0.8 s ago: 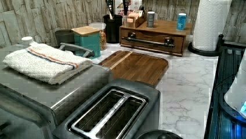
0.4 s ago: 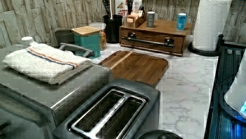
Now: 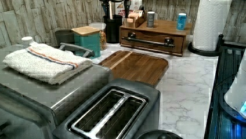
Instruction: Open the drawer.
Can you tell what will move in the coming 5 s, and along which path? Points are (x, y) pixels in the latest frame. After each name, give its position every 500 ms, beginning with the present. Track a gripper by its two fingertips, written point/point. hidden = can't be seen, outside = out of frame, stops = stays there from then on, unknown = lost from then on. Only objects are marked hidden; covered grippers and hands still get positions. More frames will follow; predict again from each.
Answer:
wooden drawer with black pipe handle: (151, 41) (151, 41) (151, 41) (151, 41) (151, 41) (151, 41) (151, 41) (151, 41) (151, 41) (150, 42) (148, 45)
black robot gripper: (107, 18)/(126, 17) (119, 29)/(131, 26) (135, 38)/(144, 32) (135, 39)/(144, 33) (135, 40)/(144, 34) (135, 41)/(143, 34) (136, 46)/(144, 38) (138, 51)/(145, 43) (138, 53)/(145, 45) (136, 54)/(142, 46) (130, 58)/(138, 49)

